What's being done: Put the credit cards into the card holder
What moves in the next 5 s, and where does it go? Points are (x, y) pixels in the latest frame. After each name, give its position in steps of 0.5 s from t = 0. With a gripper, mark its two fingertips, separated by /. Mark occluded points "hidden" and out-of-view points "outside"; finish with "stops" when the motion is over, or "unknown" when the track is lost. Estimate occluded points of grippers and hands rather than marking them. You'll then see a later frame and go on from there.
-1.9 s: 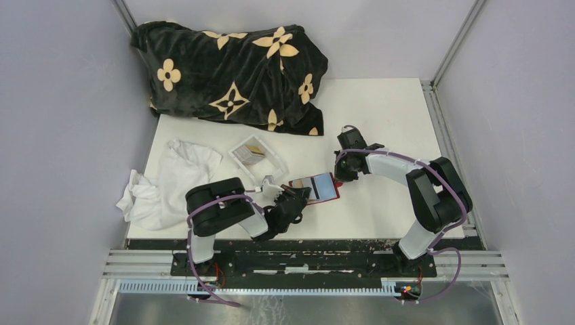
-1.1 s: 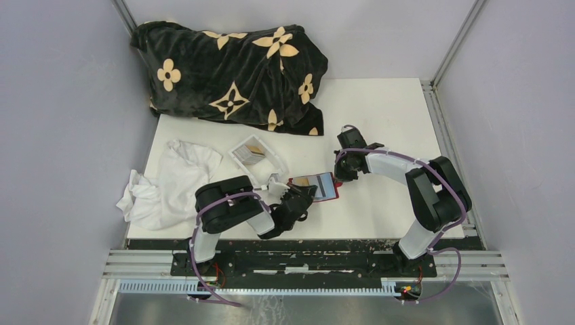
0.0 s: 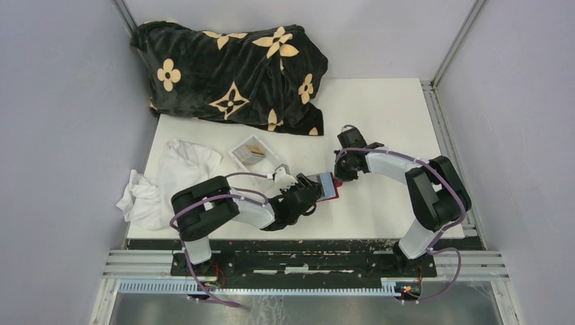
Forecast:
robot's left gripper: (309, 191)/(319, 184) (308, 191)/(319, 186) (312, 189)/(323, 186) (313, 188)/(325, 185) (309, 189)/(322, 187) (301, 191)/(309, 189) (302, 191)/(303, 191) (309, 189)/(310, 189) (305, 189)/(308, 188) (295, 183)/(301, 182) (280, 176)/(287, 175)
robot's right gripper: (334, 181)/(334, 181) (334, 181)/(334, 181) (333, 181)/(333, 181) (333, 181)/(333, 181) (333, 181)/(333, 181) (331, 181)/(331, 181) (331, 181)/(331, 181) (331, 181)/(331, 181) (332, 181)/(332, 181) (332, 177)/(338, 176) (323, 169)/(329, 167)

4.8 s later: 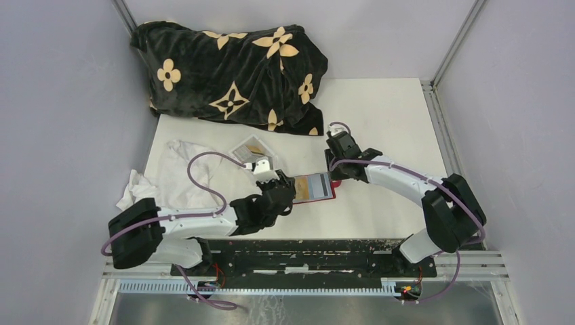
robot's left gripper: (286, 179)/(292, 178) (257, 172)/(265, 168) (232, 173)/(241, 166) (229, 170)/(237, 163) (231, 169)/(239, 161) (234, 169)/(241, 162) (236, 169)/(243, 162) (237, 169)/(243, 162) (237, 170)/(243, 163) (237, 169)/(243, 162) (235, 166)/(243, 158)
robot's right gripper: (329, 175)/(336, 174) (297, 141)/(303, 138) (255, 145)/(260, 141) (246, 149)/(252, 144) (245, 150)/(251, 147) (245, 151)/(248, 149) (245, 150)/(247, 149) (243, 150)/(246, 149) (244, 149)/(244, 149) (248, 148)/(248, 148) (251, 142)/(251, 142)

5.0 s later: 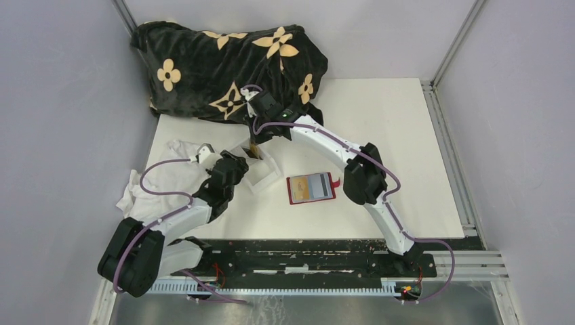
gold credit card: (254, 149) (262, 155) (290, 180) (297, 195) (299, 197) (299, 196) (300, 194) (302, 186) (306, 180) stops
robot's left gripper: (235, 166)/(243, 158) (236, 161)/(245, 154) (258, 156)/(264, 153) (286, 176)/(292, 179) (292, 185)/(296, 190) (296, 193)/(299, 197) (299, 195)/(299, 195) (305, 186)/(305, 186) (306, 178)/(306, 178) stops
robot's right gripper: (252, 142)/(252, 142) (263, 146)/(263, 146) (290, 170)/(290, 170) (301, 187)/(301, 187) (305, 188)/(305, 188) (303, 186)/(303, 186) (306, 183)/(309, 183) (314, 180)/(319, 179) (312, 181)/(317, 181) (312, 179)/(316, 180) (311, 177)/(311, 177)

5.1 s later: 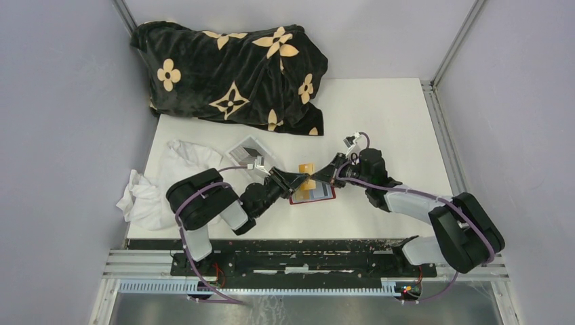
gold credit card: (306, 177) (318, 180) (331, 183) stops
robot's left gripper: (307, 177)/(309, 175) (297, 176)/(302, 173) (288, 187)/(293, 185) (287, 192)/(291, 190) stops
robot's right gripper: (311, 177)/(311, 177) (321, 177)/(321, 177) (334, 184)/(334, 184) (338, 184)/(338, 184) stops

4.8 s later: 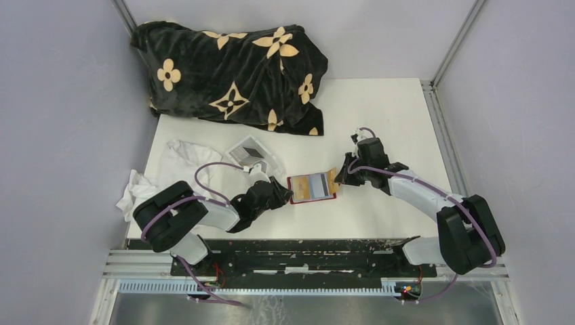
gold credit card: (333, 180) (333, 180) (333, 181) (333, 182) (333, 182) (328, 179) (321, 181) (313, 183) stops
robot's right gripper: (335, 180)/(335, 180) (336, 180)/(336, 180) (336, 180)/(336, 180) (336, 181)/(336, 181) (336, 181)/(336, 181) (330, 179)/(330, 179) (321, 182)/(321, 182) (313, 183)/(313, 183) (315, 182)/(315, 182) stops

